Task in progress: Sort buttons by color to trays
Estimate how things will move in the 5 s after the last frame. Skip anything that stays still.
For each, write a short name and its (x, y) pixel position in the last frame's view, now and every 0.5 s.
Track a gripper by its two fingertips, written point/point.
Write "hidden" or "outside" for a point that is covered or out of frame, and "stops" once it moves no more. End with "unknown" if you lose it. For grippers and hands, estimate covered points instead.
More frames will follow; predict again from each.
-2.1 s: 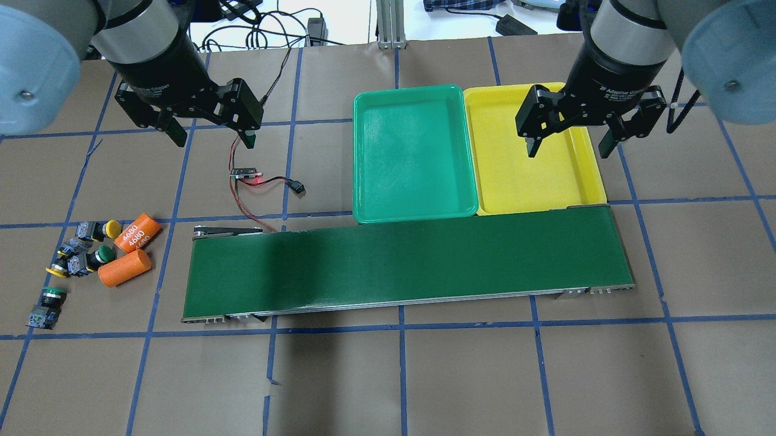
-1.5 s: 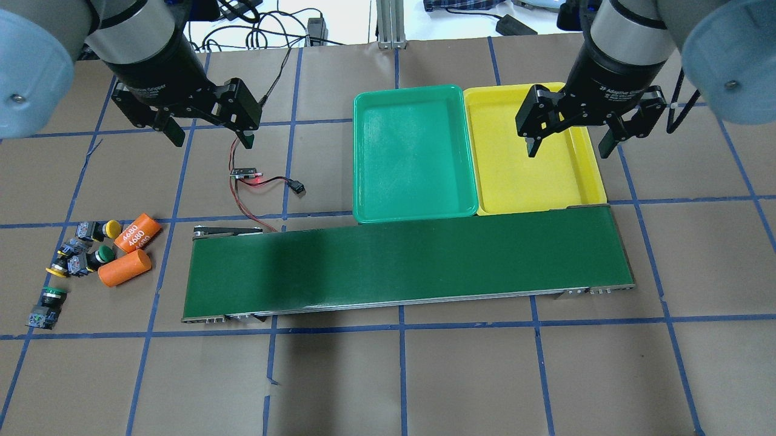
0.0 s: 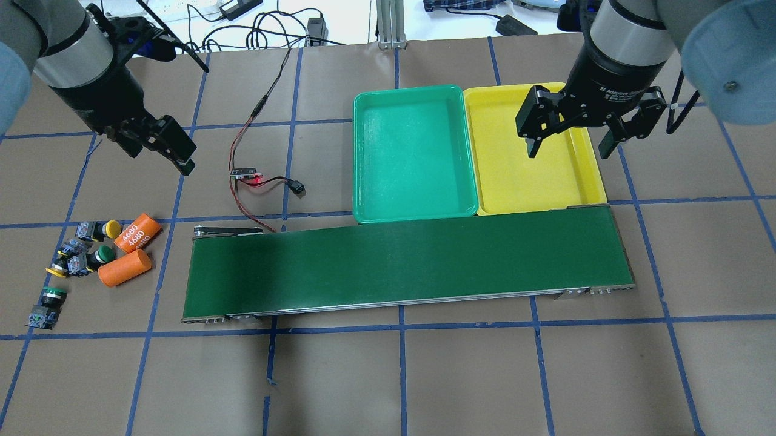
orange cylinder labeled 4680: (138, 233) (138, 233) (138, 233) (137, 234) (137, 230) (142, 216) (146, 203) (197, 196) (235, 230) (251, 257) (268, 260)
plain orange cylinder: (125, 268) (125, 268) (125, 268) (125, 268) (125, 272) (127, 282) (128, 292) (129, 291) (129, 288) (128, 284) (126, 281)
robot's left gripper: (140, 154)/(188, 170) (117, 166)/(152, 187) (117, 179)/(145, 199) (129, 201)/(154, 220) (140, 219)/(163, 238) (146, 223)/(158, 234) (152, 193)/(165, 206) (210, 179)/(219, 196) (259, 222)/(263, 245) (268, 246)/(270, 270) (267, 238)/(270, 267)

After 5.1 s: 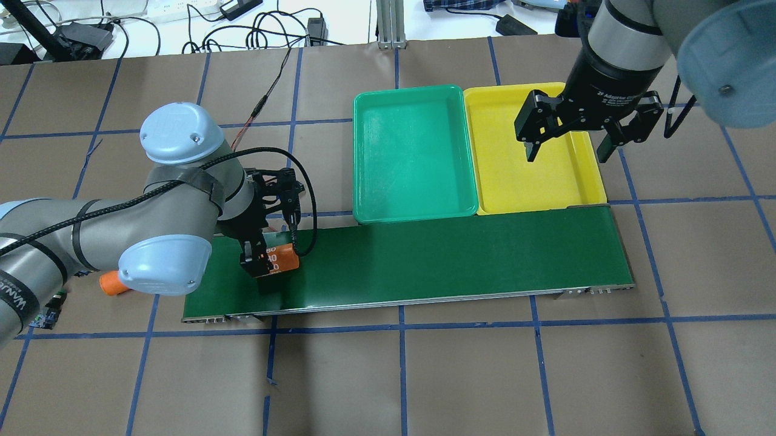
orange cylinder labeled 4680: (274, 260) (284, 261) (295, 261) (305, 260) (316, 259) (326, 259) (336, 257) (345, 257) (355, 256) (366, 256) (375, 254)
plain orange cylinder: (126, 280) (125, 272) (125, 266) (125, 265) (125, 264) (126, 263) (125, 261) (126, 248) (156, 238) (216, 235) (268, 255)
robot's left gripper: (264, 230)/(268, 266) (213, 202)/(228, 242) (143, 205)/(161, 240) (123, 221)/(129, 258) (125, 237)/(121, 275) (132, 245)/(127, 282) (137, 254)/(134, 275) (136, 244)/(134, 265) (152, 219)/(148, 240) (218, 225)/(216, 247) (275, 248)/(278, 270)

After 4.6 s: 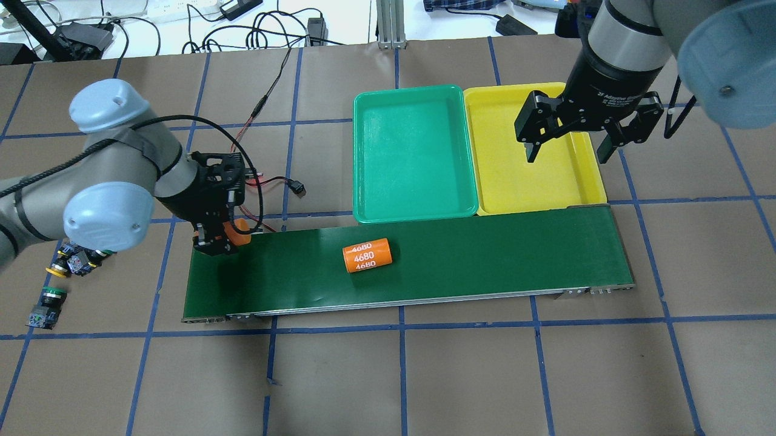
orange cylinder labeled 4680: (367, 256) (376, 254) (387, 254) (397, 253) (406, 253) (416, 252) (425, 251) (435, 250) (445, 250) (454, 249) (464, 247)
plain orange cylinder: (227, 235) (270, 256) (280, 258) (291, 260) (302, 265) (312, 264) (320, 258) (331, 265) (339, 257) (350, 258) (360, 258)
robot's left gripper: (231, 229)/(231, 250) (278, 249)/(282, 271) (261, 228)/(270, 268) (209, 213)/(219, 252) (144, 189)/(148, 228) (103, 179)/(101, 217) (91, 194)/(87, 231) (103, 203)/(98, 238) (100, 198)/(95, 231) (93, 190)/(89, 223) (97, 196)/(92, 230)

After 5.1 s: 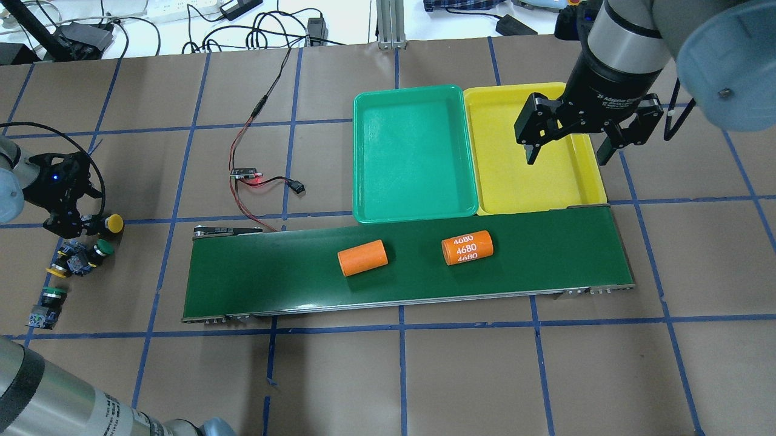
orange cylinder labeled 4680: (467, 247) (477, 246) (487, 246) (498, 245) (508, 243) (519, 242) (530, 242) (539, 241) (550, 240) (560, 240) (570, 237)
plain orange cylinder: (363, 258) (372, 257) (383, 256) (393, 254) (403, 254) (413, 253) (424, 252) (435, 252) (444, 251) (455, 251) (464, 249)
yellow push button: (102, 224) (102, 222) (109, 211) (127, 203) (193, 233) (248, 255) (261, 258) (270, 258) (279, 257) (290, 257) (299, 256)
robot's left gripper: (99, 198)/(94, 232) (106, 206)/(101, 235) (105, 211)/(102, 226) (130, 202)/(126, 218) (201, 234)/(196, 252) (247, 245)/(244, 268) (231, 223)/(229, 258) (162, 210)/(161, 245) (118, 215)/(120, 247) (104, 227)/(110, 260) (107, 237)/(112, 265)
robot's right gripper: (531, 159)/(596, 161) (531, 159)/(596, 161) (531, 159)/(596, 161) (531, 159)/(596, 161) (531, 157)/(596, 158) (533, 147)/(599, 148) (538, 150)/(604, 150) (530, 164)/(594, 165) (523, 167)/(585, 168) (501, 175)/(556, 168) (500, 196)/(540, 169)

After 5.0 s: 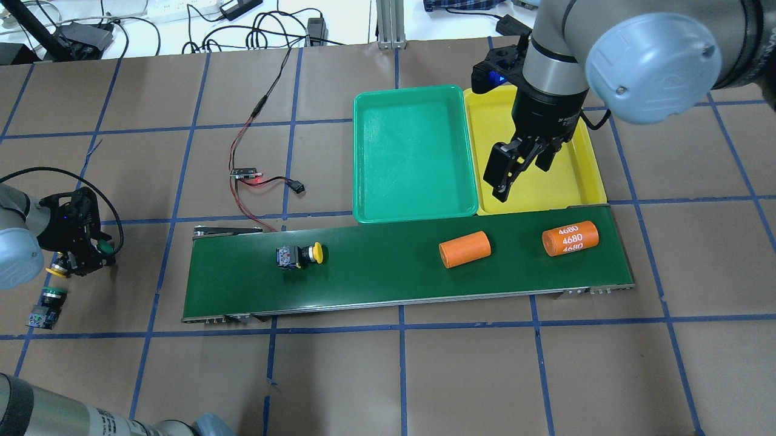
orange cylinder labeled 4680: (570, 237) (581, 237) (591, 236) (601, 235) (611, 235) (621, 234) (658, 224) (662, 227) stops
plain orange cylinder: (464, 249) (475, 248) (485, 247) (495, 246) (504, 246) (514, 245) (523, 245) (533, 245) (544, 242) (553, 240) (563, 240)
yellow push button: (299, 256) (310, 254) (319, 253) (329, 253) (338, 253) (347, 252) (357, 252) (366, 251) (375, 250) (385, 249) (394, 248)
green push button: (91, 257) (93, 255) (121, 237) (192, 236) (245, 262) (262, 267) (273, 266) (283, 265) (292, 264) (301, 263) (310, 263)
robot's left gripper: (107, 237)/(112, 265) (112, 243)/(115, 259) (138, 221)/(140, 237) (216, 214)/(216, 232) (265, 248)/(264, 267) (243, 226)/(245, 265) (160, 209)/(173, 246) (95, 199)/(117, 230) (63, 210)/(89, 235) (62, 241)/(89, 260) (77, 249)/(90, 259)
robot's right gripper: (500, 196)/(540, 169) (492, 198)/(515, 158) (482, 176)/(497, 132) (458, 203)/(475, 161) (450, 228)/(458, 186) (462, 230)/(458, 189) (464, 227)/(460, 187) (470, 246)/(467, 204) (465, 255)/(462, 210) (460, 270)/(458, 226) (461, 276)/(458, 232)

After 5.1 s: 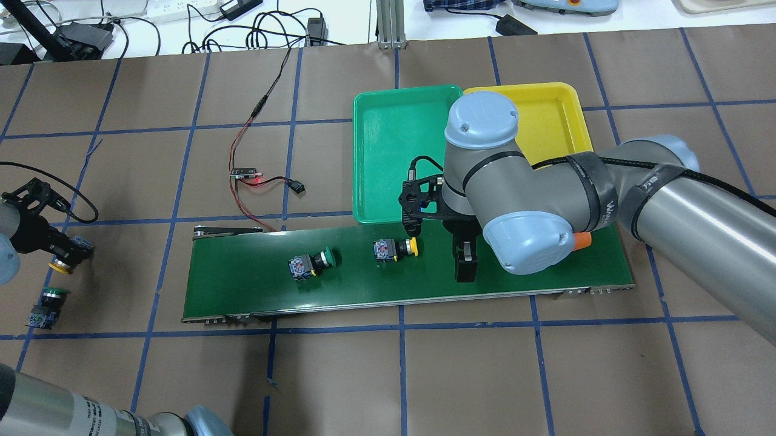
orange cylinder labeled 4680: (662, 231) hidden hidden hidden hidden hidden hidden hidden hidden hidden (685, 245)
plain orange cylinder: (565, 240) (575, 239) (585, 239) (594, 239) (602, 238) (611, 237) (620, 236) (633, 237) hidden hidden (629, 210)
yellow push button: (396, 248) (405, 247) (414, 247) (424, 247) (433, 246) (443, 246) (451, 246) (462, 246) (475, 242) (491, 230) (500, 199)
green push button: (313, 263) (322, 263) (330, 262) (340, 262) (350, 261) (358, 260) (366, 259) (377, 259) (387, 258) (396, 257) (404, 256)
yellow push button: (72, 254) (86, 220) (137, 215) (201, 256) (223, 261) (236, 262) (244, 262) (254, 262) (263, 261) (274, 260) (280, 259)
robot's left gripper: (79, 245)/(90, 254) (96, 208)/(104, 219) (161, 211)/(162, 225) (220, 250)/(219, 266) (233, 245)/(231, 270) (144, 229)/(152, 270) (64, 243)/(85, 277) (29, 274)/(57, 299) (27, 294)/(55, 314) (37, 304)/(58, 318) (38, 292)/(51, 303)
robot's right gripper: (460, 275)/(458, 231) (460, 277)/(458, 233) (461, 275)/(459, 232) (461, 273)/(459, 230) (460, 274)/(458, 231) (460, 274)/(458, 231) (460, 275)/(458, 233) (465, 273)/(463, 237) (491, 254)/(490, 237) (504, 241)/(503, 226) (524, 186)/(522, 171)

